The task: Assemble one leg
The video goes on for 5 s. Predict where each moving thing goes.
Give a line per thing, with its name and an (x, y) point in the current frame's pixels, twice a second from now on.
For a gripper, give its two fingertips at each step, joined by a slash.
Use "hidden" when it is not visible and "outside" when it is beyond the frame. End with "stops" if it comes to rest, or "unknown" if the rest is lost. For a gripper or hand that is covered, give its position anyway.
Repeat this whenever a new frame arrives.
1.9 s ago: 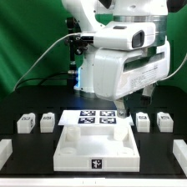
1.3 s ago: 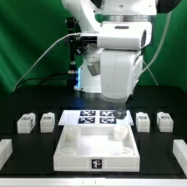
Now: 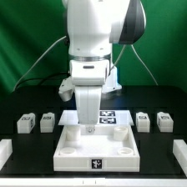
white square tabletop: (97, 148) (97, 148) (97, 148) (93, 150) (92, 151) (107, 155) (127, 160) (138, 162) (141, 162) stops
gripper: (88, 133)/(90, 120) (88, 134)/(89, 121) (95, 140)/(97, 126) (95, 134)/(96, 132) (95, 134)/(95, 132) (95, 134)/(96, 132) (123, 142)/(122, 141) (135, 145)/(134, 144) (135, 149)/(133, 141) (136, 152)/(132, 138) (135, 153)/(131, 138)

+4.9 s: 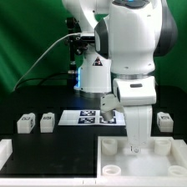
white table leg with tags: (165, 122) (165, 122) (165, 122) (165, 122) (165, 122) (165, 122) (165, 122) (167, 122) (169, 122) (171, 116) (174, 100)
gripper: (135, 153)/(132, 138) (141, 137)/(144, 124) (146, 131)/(163, 121) (162, 124)/outside (160, 119)/(185, 117) (159, 117)/(185, 116) (158, 122)/(184, 121) (159, 123)/(181, 122) (164, 123)/(175, 122) (164, 122)/(175, 122) (169, 100)/(182, 98)

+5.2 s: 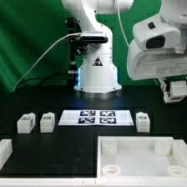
white table leg with tags: (176, 92) (172, 94) (168, 95) (174, 115) (180, 138) (180, 146) (178, 152) (179, 152) stops
gripper: (168, 90)/(182, 88) (160, 93)/(175, 90) (158, 87)/(174, 85) (166, 104)/(183, 101) (171, 129)/outside (170, 139)/outside (168, 144)/(185, 142) (170, 145)/outside (158, 147)/outside (157, 147)/outside (155, 127)/outside

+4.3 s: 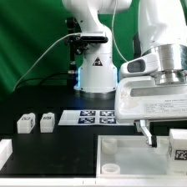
white table leg with tags: (180, 153) (180, 153) (180, 153) (180, 153) (180, 153) (174, 152) (178, 152) stops
gripper: (157, 147)/outside (155, 133)/outside (149, 131)/outside (152, 138)/outside (155, 141)/outside (166, 140)/(184, 143) (174, 139)/(184, 146) (177, 139)/(184, 147) (167, 139)/outside (159, 144)/outside (170, 145)/outside

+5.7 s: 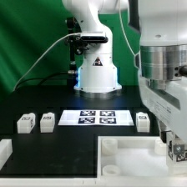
gripper: (168, 144)/(176, 151) (170, 142)/(175, 152) (165, 137)/outside (161, 144)/outside (171, 144)/outside (169, 144)/(177, 152) (176, 142)/(175, 152) (174, 141)/outside (161, 147)/outside (170, 148)/outside (173, 147)/(181, 155)

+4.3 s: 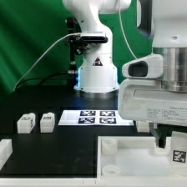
gripper: (164, 148)/outside (171, 148)/(185, 154) (177, 146)/(175, 153) (179, 143)/(181, 157) (170, 143)/outside (160, 148)/outside (170, 149)/outside (173, 146)/(180, 153) (176, 144)/(176, 152) (177, 141)/(175, 158) (183, 126)/(182, 141)

